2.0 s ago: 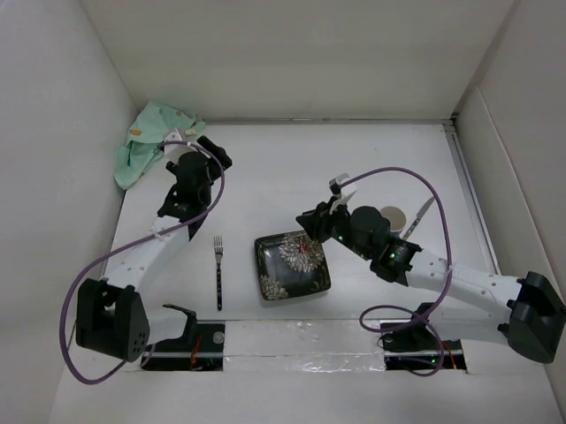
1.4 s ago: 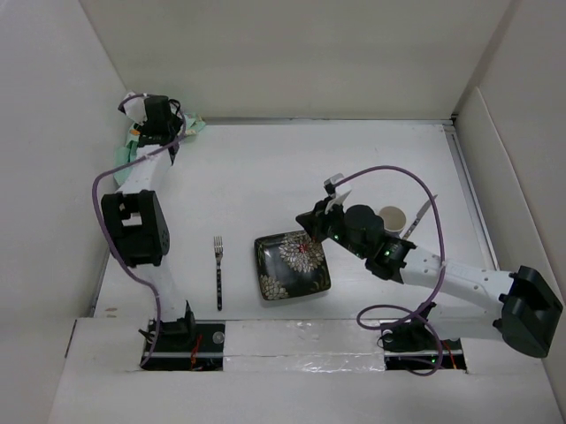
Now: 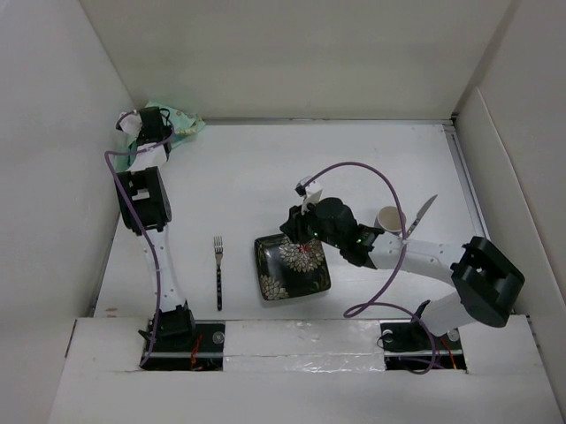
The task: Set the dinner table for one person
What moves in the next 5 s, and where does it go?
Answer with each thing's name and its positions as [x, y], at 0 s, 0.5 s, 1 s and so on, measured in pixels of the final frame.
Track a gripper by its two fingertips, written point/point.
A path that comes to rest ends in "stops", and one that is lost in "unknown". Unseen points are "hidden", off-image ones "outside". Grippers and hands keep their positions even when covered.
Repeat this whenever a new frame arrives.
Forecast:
green cartoon placemat: [154, 139] [200, 126] [235, 121] [225, 154] [222, 167] [222, 167] [222, 167] [222, 167] [233, 162] [251, 141] [254, 159]
robot's left gripper: [161, 133]/[162, 130] [178, 116]/[179, 114] [193, 78]/[194, 77] [231, 142]/[239, 128] [184, 144]/[186, 141] [171, 200]/[180, 186] [179, 191]/[184, 183] [184, 188]/[186, 186] [182, 164]/[183, 163] [151, 93]/[153, 91] [188, 133]/[189, 131]
robot's right gripper: [280, 226]/[285, 223] [279, 227]/[284, 224] [284, 202]/[298, 196] [288, 189]/[301, 186] [273, 193]/[278, 192] [257, 196]/[269, 192] [249, 191]/[260, 190] [249, 188]/[253, 188] [271, 180]/[271, 180] [348, 107]/[348, 107] [324, 119]/[324, 119]

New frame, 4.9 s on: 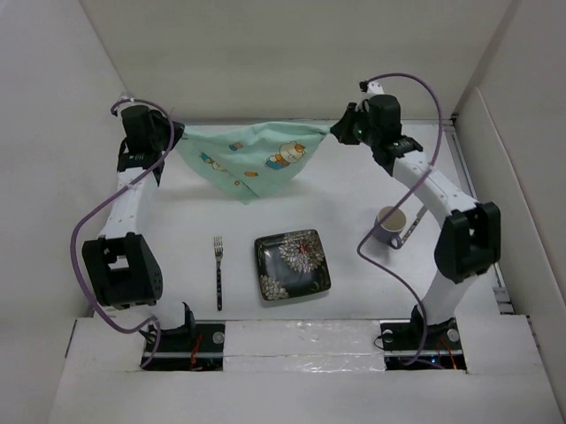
green cartoon placemat: [253, 157] [258, 162] [261, 163] [262, 162] [262, 162] [263, 163] [276, 163] [288, 174] [290, 181] stops
robot's left gripper: [181, 125]/[182, 123] [210, 149]/[211, 147] [202, 133]/[203, 131] [200, 134]/[201, 132] [202, 138]/[203, 136] [202, 142]/[203, 140] [203, 126]/[204, 124] [198, 192]/[207, 176] [209, 186]/[219, 176] [207, 190]/[215, 184] [212, 185]/[216, 182]
robot's right gripper: [330, 128]/[330, 128] [325, 119]/[326, 119] [270, 195]/[276, 193] [263, 185]/[272, 183] [260, 184]/[268, 182] [272, 186]/[272, 186] [334, 130]/[334, 130] [365, 171]/[365, 171] [362, 173]/[362, 173] [359, 170]/[359, 170] [358, 170]/[358, 170]

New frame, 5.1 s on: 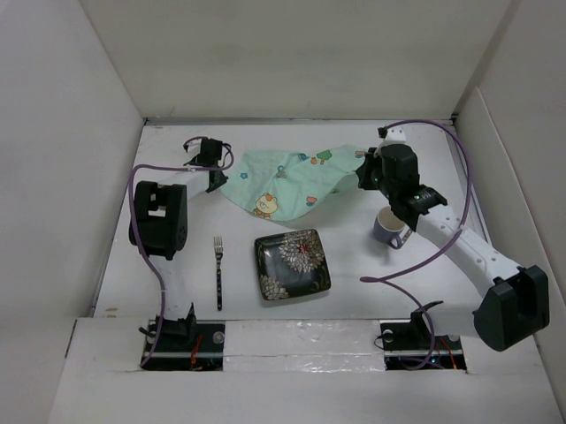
green cartoon placemat: [290, 181] [289, 181] [271, 152] [295, 159] [286, 113] [281, 134] [283, 161] [288, 165] stops
robot's left gripper: [213, 185]/[218, 183] [215, 186]/[216, 185] [169, 82]/[171, 80] [181, 89]/[184, 88] [171, 67]/[173, 65] [188, 156]/[190, 154] [198, 186]/[200, 184] [199, 188]/[200, 186] [202, 198]/[205, 195] [201, 170]/[207, 164] [211, 183]/[218, 183]
robot's right gripper: [358, 169]/[358, 169] [359, 169]/[359, 169] [377, 131]/[377, 131] [387, 82]/[387, 82] [380, 60]/[380, 60] [369, 148]/[369, 148] [368, 176]/[368, 176] [377, 191]/[377, 191] [379, 189]/[381, 190] [402, 177]/[402, 177] [410, 209]/[419, 214]

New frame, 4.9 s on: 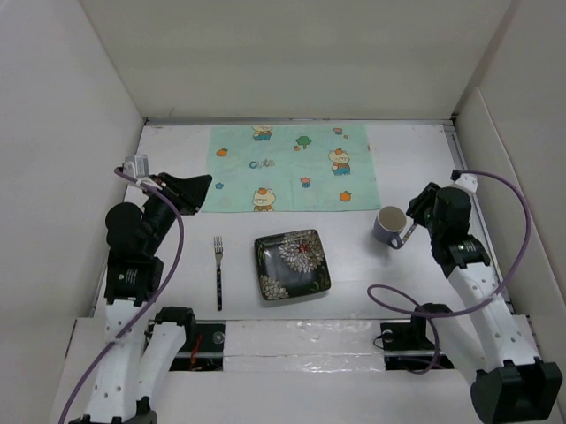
purple mug: [390, 226] [390, 226] [399, 201] [358, 124] [356, 128] [355, 134] stops
robot's left gripper: [207, 175]/[211, 174] [209, 199]/[221, 201] [204, 199]/[217, 200] [202, 199]/[223, 200] [204, 200]/[224, 199] [203, 199]/[223, 199] [203, 199]/[223, 199] [203, 199]/[223, 199] [205, 199]/[221, 199] [208, 199]/[214, 198] [205, 199]/[215, 198]
robot's right gripper: [413, 200]/[422, 204] [401, 224]/[410, 228] [414, 212]/[414, 212] [372, 121]/[372, 121] [365, 128]/[365, 128] [367, 133]/[367, 133] [366, 132]/[366, 132] [363, 126]/[367, 127] [376, 102]/[376, 102] [330, 231]/[334, 231] [318, 260]/[324, 260]

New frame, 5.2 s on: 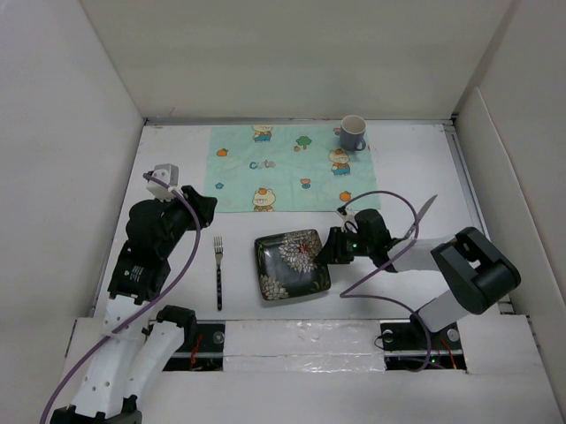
black floral square plate: [292, 265] [282, 249] [261, 168] [275, 165] stops
table knife: [418, 221] [418, 221] [418, 221] [418, 221] [418, 221] [418, 221] [418, 221] [418, 221] [417, 218] [400, 190] [327, 158]
robot's right gripper: [314, 261]/[317, 261] [307, 248]/[307, 248] [287, 161]/[287, 161] [297, 164]/[297, 164] [296, 165]/[296, 165] [296, 161]/[303, 164] [339, 165]/[339, 165] [409, 218]/[418, 223] [412, 223]/[413, 224] [397, 198]/[397, 198] [325, 166]/[325, 166]

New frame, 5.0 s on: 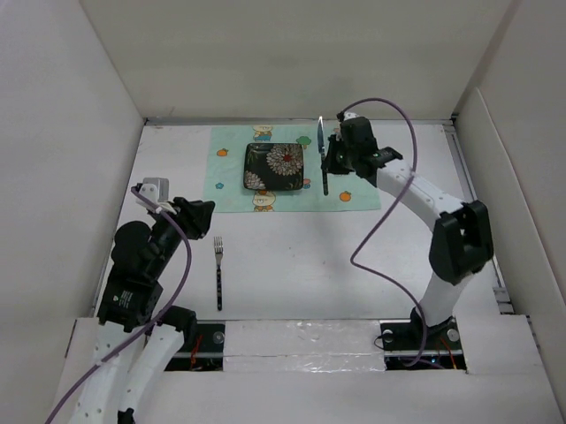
table knife: [323, 156] [324, 166] [324, 173] stops
dark-handled fork: [218, 273] [218, 273] [218, 273] [218, 273] [218, 273] [218, 273] [223, 273] [228, 225] [233, 163] [223, 164] [225, 171]
robot's left gripper: [203, 200]/[213, 201] [204, 200]/[215, 200] [205, 200]/[217, 200] [206, 209]/[221, 206] [206, 245]/[226, 235] [212, 272]/[227, 267] [221, 272]/[226, 270] [227, 217]/[231, 216] [231, 159]/[235, 158] [221, 158]/[225, 158] [224, 166]/[228, 166]
robot's right gripper: [325, 166]/[325, 166] [325, 176]/[325, 176] [323, 178]/[325, 179] [322, 171]/[335, 173] [320, 219]/[321, 218] [327, 207]/[331, 206] [337, 203]/[340, 202] [331, 209]/[334, 209] [326, 213]/[329, 212] [319, 222]/[322, 221] [316, 221]/[319, 221]

